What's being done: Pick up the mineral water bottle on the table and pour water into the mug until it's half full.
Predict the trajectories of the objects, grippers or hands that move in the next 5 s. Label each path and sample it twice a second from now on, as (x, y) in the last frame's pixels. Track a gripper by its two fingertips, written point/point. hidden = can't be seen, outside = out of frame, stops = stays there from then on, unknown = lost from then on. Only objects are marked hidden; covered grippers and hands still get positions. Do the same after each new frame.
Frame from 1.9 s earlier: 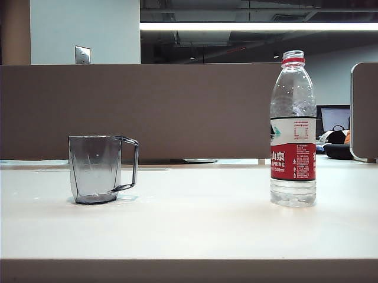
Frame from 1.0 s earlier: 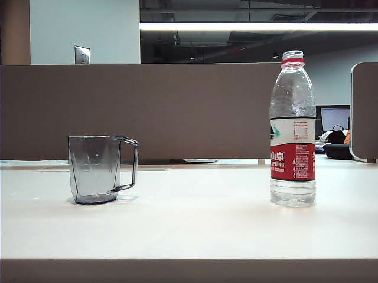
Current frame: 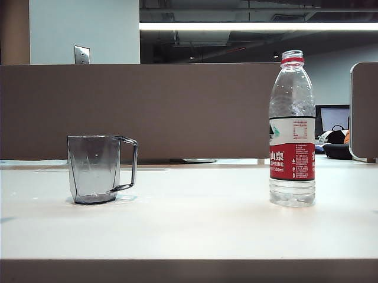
clear water bottle with red label: (293, 129) (293, 129) (293, 129) (293, 129) (293, 129) (292, 129) (294, 129) (290, 106) (245, 60) (213, 54) (202, 87)
robot's right gripper: outside (353, 10)/(359, 12) (332, 119)/(376, 118) (306, 133)/(352, 139) (275, 147)/(316, 152) (271, 151)/(312, 155) (280, 150)/(303, 152) (279, 133)/(302, 137) (231, 57)/(251, 63) (213, 74)/(232, 68) (194, 121)/(208, 106)

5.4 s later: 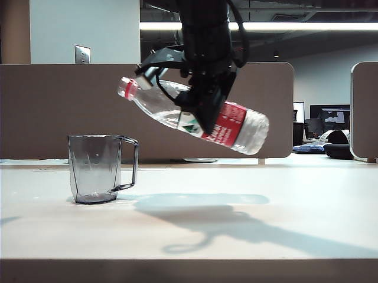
clear water bottle with red label: (194, 113) (192, 109) (181, 106) (183, 103) (187, 101) (191, 100) (189, 101) (193, 98) (219, 81) (233, 43) (247, 38)
robot's right gripper: (207, 133)/(216, 114) (214, 116)/(218, 96) (204, 121)/(204, 100) (207, 116)/(206, 95) (207, 115)/(206, 93) (214, 113)/(212, 92) (213, 113)/(212, 92) (193, 123)/(200, 103) (203, 113)/(225, 105) (224, 40)/(248, 41) (240, 54)/(266, 57)

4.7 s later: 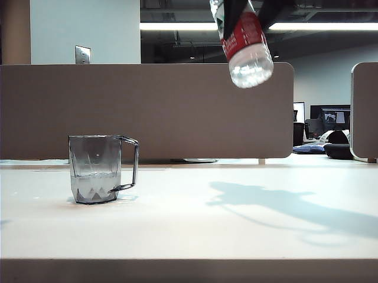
clear water bottle with red label: (236, 20) (256, 51) (250, 98) (248, 122) (251, 126) (253, 129) stops
robot's left gripper: outside outside outside outside outside outside outside outside (4, 20)/(4, 20) (21, 67)/(21, 67) outside
robot's right gripper: (227, 36)/(252, 38) (241, 70)/(267, 74) (234, 143)/(260, 144) (231, 145)/(265, 146) (226, 141)/(270, 142) (233, 117)/(278, 120) (273, 49)/(295, 56) outside outside outside outside

